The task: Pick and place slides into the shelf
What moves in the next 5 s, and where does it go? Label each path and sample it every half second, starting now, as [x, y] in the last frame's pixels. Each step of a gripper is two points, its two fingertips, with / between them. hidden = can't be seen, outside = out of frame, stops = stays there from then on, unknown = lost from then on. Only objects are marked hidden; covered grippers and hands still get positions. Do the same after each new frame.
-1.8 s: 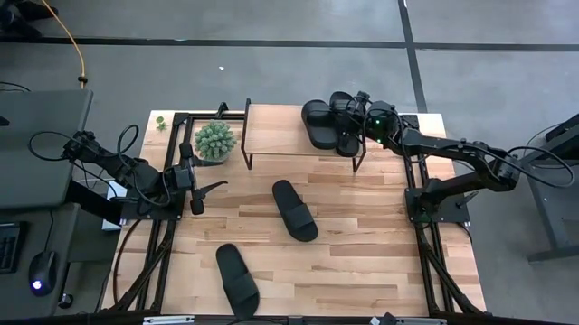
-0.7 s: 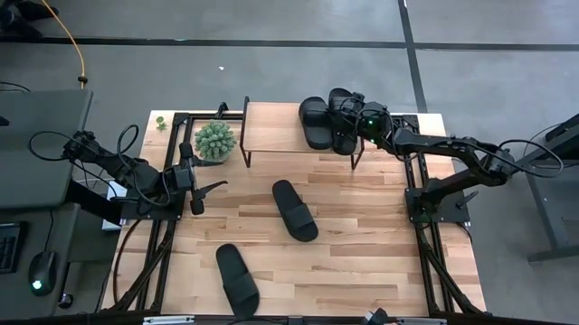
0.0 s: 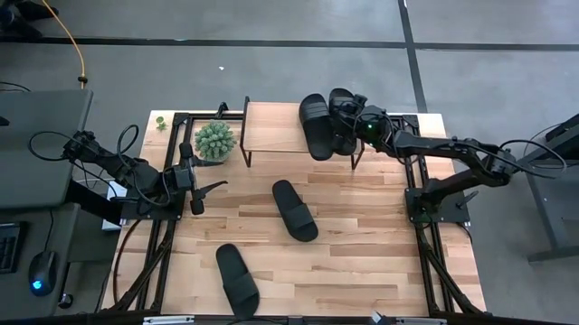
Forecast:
robot's left gripper: [224, 165]/[227, 180] [224, 165]/[227, 180] [224, 165]/[227, 180] [224, 165]/[227, 180] [224, 165]/[227, 180] [224, 165]/[227, 180] [224, 165]/[227, 180] [224, 165]/[227, 180] [224, 195]/[220, 211] [229, 217]/[224, 230] [236, 238]/[231, 250]
robot's right gripper: [325, 117]/[329, 107] [332, 117]/[338, 107] [323, 137]/[328, 126] [316, 172]/[319, 160] [317, 201]/[317, 189] [315, 216]/[316, 204] [313, 227]/[314, 216] [302, 238]/[302, 228] [304, 228]/[306, 217] [305, 218]/[307, 208] [305, 223]/[307, 212]

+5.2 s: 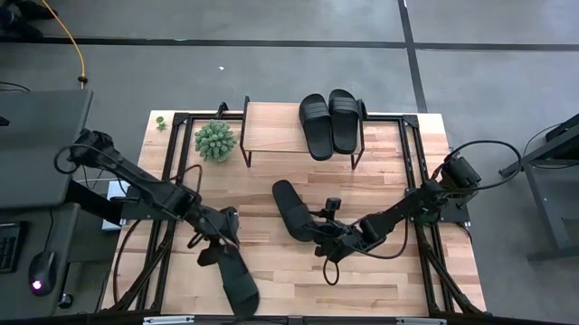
black slide sandal: [238, 281] [238, 281] [238, 281] [238, 281] [238, 281] [238, 281] [246, 279] [253, 271] [264, 245] [269, 233] [273, 226]
robot's left gripper: [238, 246]/[233, 258] [235, 262]/[230, 273] [235, 268]/[230, 280] [238, 278]/[234, 290] [238, 282]/[235, 293] [236, 288]/[236, 290] [240, 293]/[239, 294] [246, 285]/[245, 287] [259, 262]/[259, 262] [268, 242]/[267, 243] [270, 238]/[270, 239]
robot's right gripper: [305, 224]/[308, 213] [305, 225]/[308, 214] [302, 229]/[304, 218] [299, 237]/[301, 226] [299, 239]/[301, 227] [298, 241]/[299, 230] [297, 254]/[297, 242] [290, 272]/[290, 260] [293, 268]/[296, 258] [289, 254]/[290, 245] [285, 237]/[286, 229]

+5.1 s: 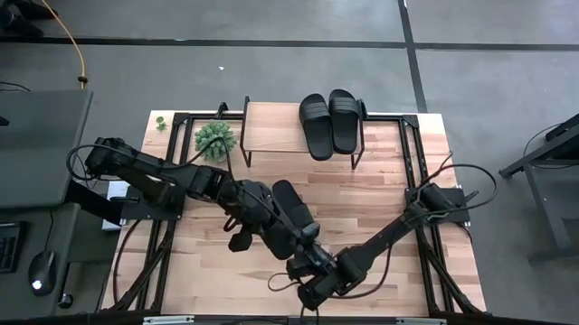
black slide sandal: [273, 225] [276, 225] [276, 224] [281, 216] [287, 192] [291, 156] [290, 133] [288, 126] [285, 129] [289, 130] [292, 130]
robot's left gripper: [270, 237]/[270, 238] [270, 238]/[270, 239] [270, 230]/[269, 233] [272, 204]/[271, 212] [256, 172]/[258, 184] [240, 160]/[243, 171] stops
robot's right gripper: [285, 233]/[286, 225] [284, 228]/[285, 221] [284, 225]/[284, 224] [291, 216]/[291, 215] [304, 193]/[304, 193] [307, 158]/[307, 158] [301, 135]/[301, 135] [300, 126]/[300, 126] [296, 129]/[296, 129] [302, 131]/[302, 131] [304, 132]/[304, 132]

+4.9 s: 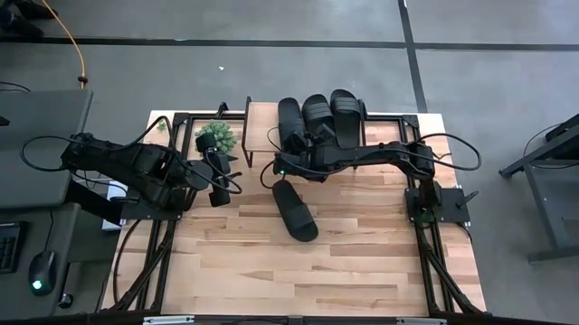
robot's right gripper: [304, 132]/[304, 132] [302, 134]/[303, 133] [304, 135]/[310, 129] [302, 138]/[309, 130] [298, 142]/[306, 134] [287, 159]/[293, 149] [282, 196]/[285, 184] [295, 228]/[296, 216] [300, 239]/[300, 228] [301, 232]/[301, 223] [300, 231]/[301, 221]

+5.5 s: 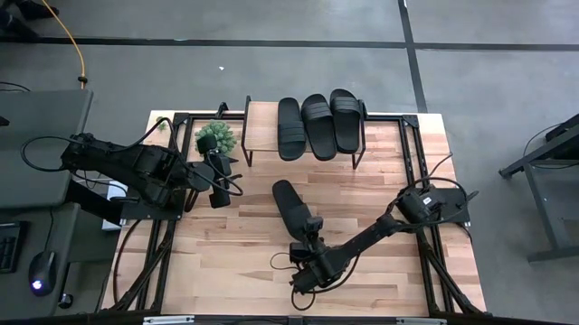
black slide sandal: [295, 211] [295, 211] [295, 211] [295, 211] [295, 210] [294, 209] [288, 203] [281, 187] [273, 166] [269, 146] [267, 136]
robot's left gripper: [238, 162]/[240, 173] [238, 162]/[240, 173] [238, 162]/[240, 173] [238, 162]/[240, 173] [238, 162]/[240, 173] [238, 162]/[240, 173] [237, 157]/[240, 168] [228, 148]/[232, 159] [223, 145]/[227, 156] stops
robot's right gripper: [300, 232]/[301, 222] [300, 227]/[300, 219] [300, 221]/[301, 213] [300, 219]/[301, 215] [301, 217]/[301, 217] [301, 212]/[301, 212] [301, 202]/[301, 202] [291, 189]/[291, 189] [283, 168]/[283, 168] [280, 148]/[280, 148] [279, 136]/[279, 136]

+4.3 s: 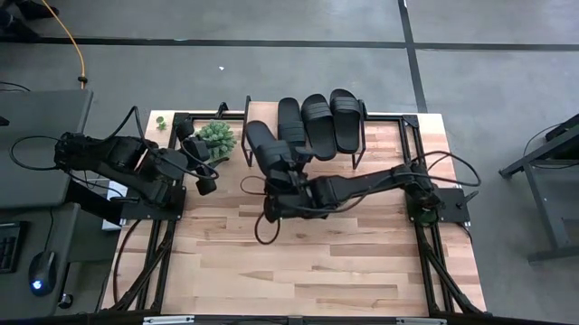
black slide sandal: [271, 154] [268, 135] [266, 138] [261, 145] [257, 153] [255, 157] [258, 156] [260, 155] stops
robot's left gripper: [223, 145]/[227, 156] [223, 145]/[227, 156] [233, 154]/[235, 165] [248, 171]/[247, 182] [256, 175]/[255, 186] [260, 175]/[259, 185] [258, 170]/[258, 181] [255, 170]/[255, 181] [257, 166]/[257, 176] [257, 169]/[257, 171] [257, 168]/[257, 171]
robot's right gripper: [282, 156]/[282, 156] [278, 138]/[278, 138] [276, 139]/[276, 139] [274, 143]/[274, 143] [270, 150]/[270, 150] [262, 159]/[262, 159] [263, 159]/[263, 159] [262, 160]/[262, 160] [263, 160]/[263, 160] [263, 162]/[263, 162] [265, 163]/[267, 157]

